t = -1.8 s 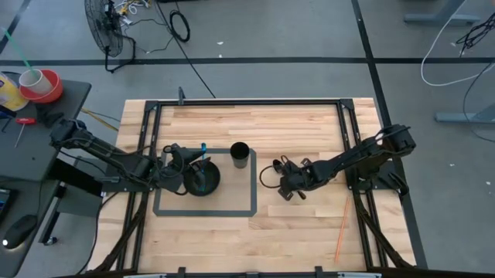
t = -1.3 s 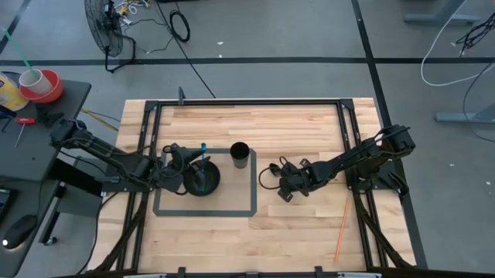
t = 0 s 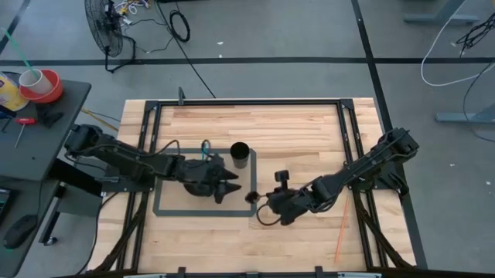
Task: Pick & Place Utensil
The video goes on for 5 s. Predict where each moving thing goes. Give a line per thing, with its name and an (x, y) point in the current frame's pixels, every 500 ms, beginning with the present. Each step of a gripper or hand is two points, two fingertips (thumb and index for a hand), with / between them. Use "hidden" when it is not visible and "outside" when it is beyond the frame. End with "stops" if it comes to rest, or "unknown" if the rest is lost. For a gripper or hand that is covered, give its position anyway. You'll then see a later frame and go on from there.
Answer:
black spoon: (270, 194) (271, 189) (269, 188) (268, 189) (267, 190) (265, 189) (259, 187) (226, 172) (211, 166) (207, 167) (204, 168)
robot's left gripper: (239, 176)/(242, 186) (255, 187)/(260, 196) (254, 187)/(259, 195) (254, 188)/(258, 196) (255, 195)/(257, 203) (258, 199)/(258, 202) (257, 197)/(257, 197) (223, 180)/(224, 180) (200, 169)/(200, 169) (199, 172)/(199, 172) (200, 175)/(200, 175)
robot's right gripper: (267, 196)/(267, 195) (269, 190)/(269, 190) (268, 186)/(267, 186) (268, 195)/(268, 195) (266, 191)/(266, 191) (265, 189)/(265, 188) (265, 191)/(264, 190) (266, 197)/(265, 191) (265, 198)/(265, 191) (264, 197)/(264, 189) (262, 195)/(261, 186)

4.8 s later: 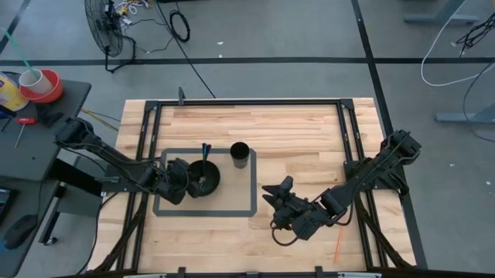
orange straw: (342, 229) (342, 229) (342, 229) (342, 229) (342, 229) (342, 229) (342, 229) (342, 229) (344, 229) (348, 230) (315, 211)
robot's left gripper: (200, 175)/(200, 175) (199, 176)/(200, 176) (200, 177)/(201, 178) (204, 177)/(207, 180) (209, 176)/(211, 180) (213, 170)/(215, 174) stops
robot's right gripper: (263, 195)/(262, 187) (261, 194)/(261, 185) (261, 194)/(261, 185) (261, 194)/(261, 185) (277, 202)/(276, 192) (333, 221)/(327, 212) (342, 234)/(335, 226) (345, 231)/(339, 224) (351, 236)/(344, 231) (343, 233)/(340, 230) (321, 225)/(321, 225)

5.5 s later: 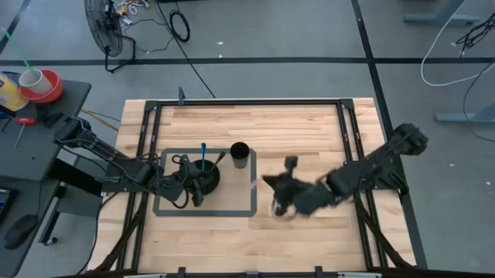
orange straw: (262, 179) (251, 147) (248, 146) (249, 150) stops
robot's left gripper: (213, 174)/(215, 178) (213, 174)/(215, 178) (213, 174)/(215, 178) (213, 174)/(215, 178) (213, 174)/(215, 178) (213, 172)/(215, 176) (212, 170)/(213, 174) (197, 165)/(199, 169) (189, 165)/(189, 170) (189, 166)/(188, 171) (194, 165)/(193, 170)
robot's right gripper: (264, 178)/(265, 178) (248, 140)/(248, 139) (243, 150)/(243, 149) (246, 151)/(248, 141) (286, 138)/(288, 125) (303, 151)/(303, 144) (311, 162)/(311, 159) (313, 158)/(313, 157) stops

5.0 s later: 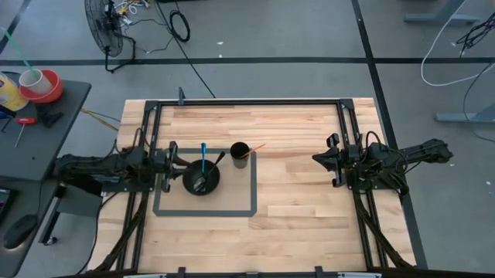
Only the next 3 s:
human hand: outside outside (27, 247)/(5, 234) (31, 239)/(15, 225) stops

